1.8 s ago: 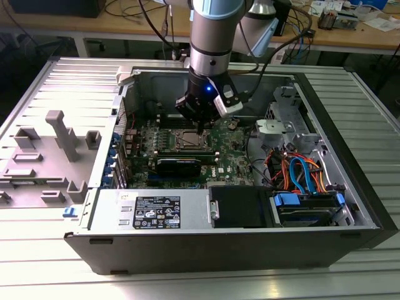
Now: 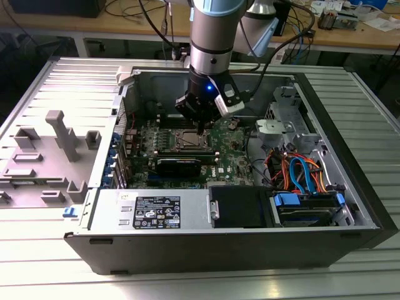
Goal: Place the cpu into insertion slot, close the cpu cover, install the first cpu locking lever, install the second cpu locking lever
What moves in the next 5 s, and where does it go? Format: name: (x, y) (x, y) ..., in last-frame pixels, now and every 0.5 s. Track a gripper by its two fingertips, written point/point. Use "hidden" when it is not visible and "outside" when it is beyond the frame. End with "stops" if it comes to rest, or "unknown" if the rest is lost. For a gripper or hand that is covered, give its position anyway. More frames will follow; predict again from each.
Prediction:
gripper: (200, 131)/(200, 131) (200, 131)/(200, 131) (201, 132)/(200, 132) (201, 133)/(200, 133) (201, 132)/(201, 132) (201, 132)/(201, 132) (201, 133)/(201, 133) (201, 136)/(201, 136) (199, 137)/(198, 137) (197, 138)/(197, 138) (196, 139)/(195, 139)

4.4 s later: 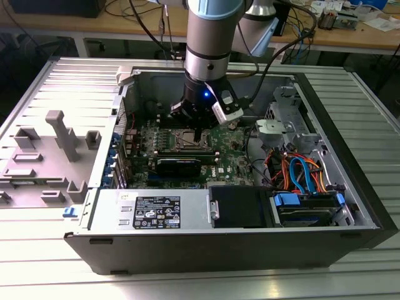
gripper: (197, 138)/(197, 138) (196, 139)/(196, 139) (195, 139)/(195, 139) (193, 139)/(193, 140) (191, 140)/(191, 140) (188, 140)/(188, 140) (188, 140)/(188, 140) (188, 141)/(187, 141) (184, 141)/(184, 141) stops

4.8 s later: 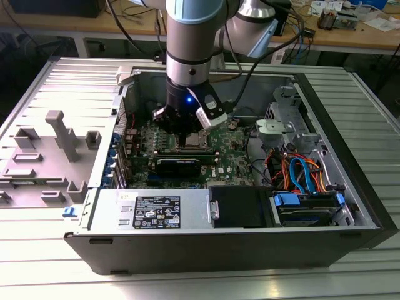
gripper: (182, 143)/(182, 143) (182, 144)/(181, 144) (180, 144)/(180, 144) (180, 144)/(180, 144) (179, 145)/(179, 145) (178, 146)/(178, 146) stops

